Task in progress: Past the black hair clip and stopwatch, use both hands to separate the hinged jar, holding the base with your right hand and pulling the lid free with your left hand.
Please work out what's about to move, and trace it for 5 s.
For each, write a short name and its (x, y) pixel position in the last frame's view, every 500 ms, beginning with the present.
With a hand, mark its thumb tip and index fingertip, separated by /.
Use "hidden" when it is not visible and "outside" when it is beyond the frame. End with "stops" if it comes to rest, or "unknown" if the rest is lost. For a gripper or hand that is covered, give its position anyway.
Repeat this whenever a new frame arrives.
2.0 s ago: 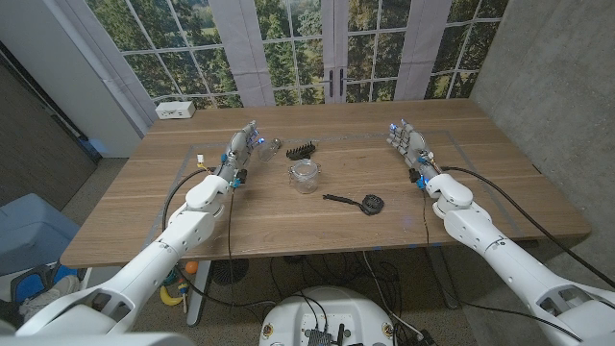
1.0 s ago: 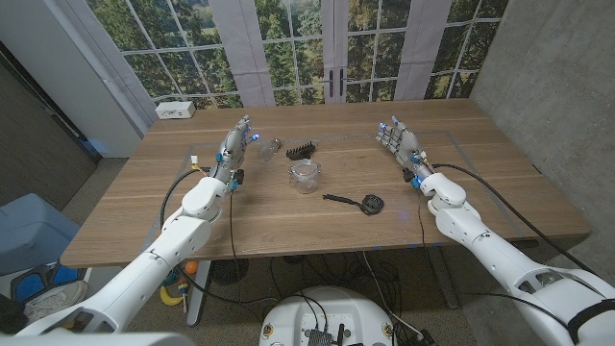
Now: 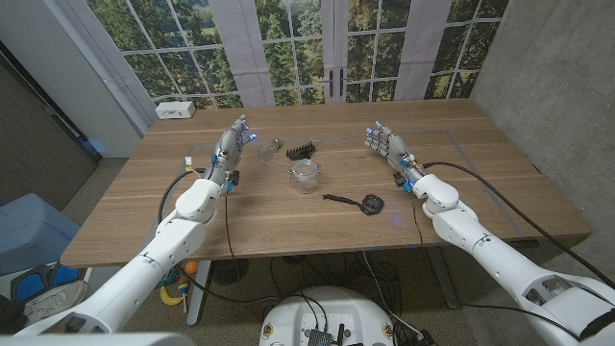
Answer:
left robot hand: (254, 136)/(244, 115) (253, 137)/(242, 116) (251, 137)/(240, 117) (250, 136)/(238, 116) (247, 135)/(235, 115) (242, 135)/(231, 114) (239, 133)/(226, 114) stops
right robot hand: (368, 130)/(377, 123) (362, 135)/(365, 130) (351, 140)/(355, 137) (342, 149)/(351, 140) (334, 159)/(346, 144) (328, 166)/(341, 149) (321, 173)/(334, 151) (316, 176)/(328, 153) (313, 180)/(323, 156) (309, 183)/(317, 159) (306, 183)/(315, 159)

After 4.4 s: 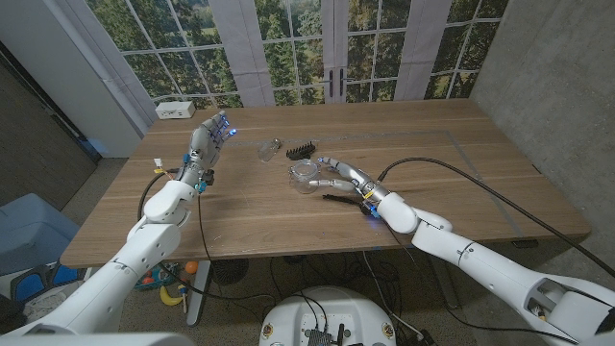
clear hinged jar: (305, 176) (305, 176) (305, 176) (304, 176) (303, 175) (303, 175) (300, 175) (299, 172) (304, 166) (311, 161) (318, 159)
right robot hand: (309, 183)/(318, 159) (306, 183)/(315, 159) (303, 184)/(312, 160) (301, 184)/(309, 161) (298, 183)/(307, 162) (295, 183)/(305, 162) (293, 183)/(300, 164) (292, 181)/(301, 161) (295, 175)/(306, 153) (300, 170)/(312, 148) (307, 166)/(320, 147)

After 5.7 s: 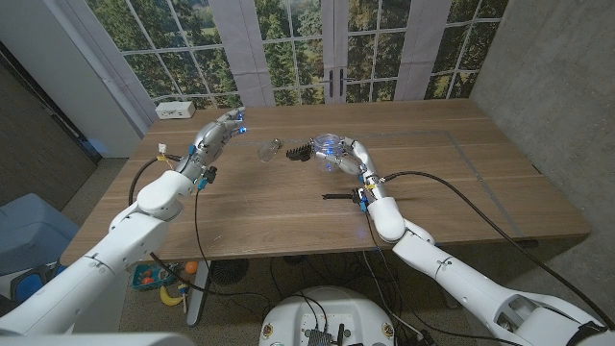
clear hinged jar: (328, 152) (332, 145) (333, 139) (335, 135) (336, 132) (335, 130) (330, 128) (324, 126) (320, 123) stops
left robot hand: (245, 129)/(244, 109) (249, 120)/(252, 106) (258, 119)/(259, 102) (268, 123)/(270, 103) (278, 125)/(280, 103) (287, 126)/(288, 105) (292, 127)/(293, 107) (297, 127)/(298, 109) (300, 126)/(302, 110) (300, 123)/(303, 103) (299, 122)/(304, 100)
right robot hand: (316, 154)/(330, 142) (321, 144)/(332, 136) (324, 136)/(332, 130) (327, 129)/(332, 126) (331, 124)/(332, 123) (332, 121)/(331, 121) (329, 118)/(327, 119) (324, 115)/(322, 118) (320, 113)/(317, 117) stops

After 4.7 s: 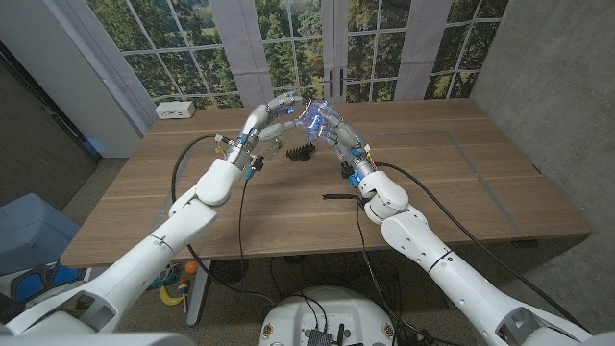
clear hinged jar: (317, 119) (316, 119) (324, 114) (329, 110) (326, 108) (324, 106) (323, 104) (322, 101) stops
left robot hand: (300, 122)/(303, 99) (299, 122)/(306, 101) (298, 120)/(302, 103) (298, 119)/(299, 104) (300, 117)/(301, 102) (302, 115)/(304, 101) (303, 112)/(305, 99) (301, 111)/(302, 97) (300, 108)/(298, 90) (298, 105)/(292, 81) (297, 103)/(290, 82)
right robot hand: (320, 110)/(315, 114) (318, 108)/(312, 113) (328, 107)/(320, 105) (334, 105)/(325, 99) (330, 103)/(322, 97) (326, 100)/(319, 95) (323, 98)/(317, 93) (322, 95)/(315, 92) (319, 91)/(312, 92) stops

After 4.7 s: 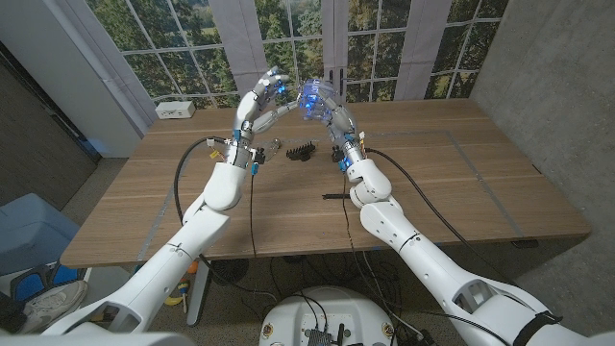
clear hinged jar: (318, 100) (319, 97) (320, 94) (320, 93) (320, 91) (321, 90) (325, 94) (326, 103) (327, 112) (331, 111) (333, 105)
left robot hand: (297, 104)/(289, 78) (296, 103)/(291, 85) (296, 102)/(292, 91) (297, 99)/(295, 91) (299, 96)/(297, 90) (300, 95)/(299, 89) (303, 99)/(303, 93) (301, 99)/(300, 92) (299, 99)/(297, 92) (295, 105)/(290, 62) (299, 114)/(285, 59)
right robot hand: (318, 91)/(311, 94) (319, 89)/(311, 92) (320, 86)/(311, 89) (320, 84)/(311, 88) (320, 82)/(311, 87) (321, 81)/(311, 86) (321, 94)/(315, 88) (320, 105)/(318, 96) (319, 115)/(321, 103) (328, 118)/(326, 102) (325, 111)/(328, 97)

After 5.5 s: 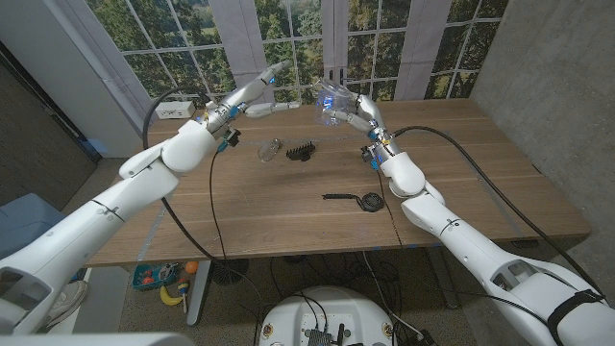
clear hinged jar: (333, 104) (332, 111) (330, 119) (328, 130) (331, 139) (333, 145) (335, 149) (336, 151) (339, 149) (342, 149) (345, 147)
left robot hand: (300, 104)/(290, 62) (286, 95)/(279, 62) (273, 86)/(267, 62) (270, 91)/(260, 67) (266, 96)/(254, 73) (261, 101)/(249, 79) stops
right robot hand: (325, 111)/(328, 97) (321, 120)/(329, 105) (317, 130)/(330, 113) (317, 142)/(331, 122) (320, 151)/(335, 132) (324, 157)/(339, 138) (326, 162)/(341, 141) (328, 164)/(342, 142) (335, 162)/(343, 140) (339, 161)/(345, 139) (338, 155)/(348, 135)

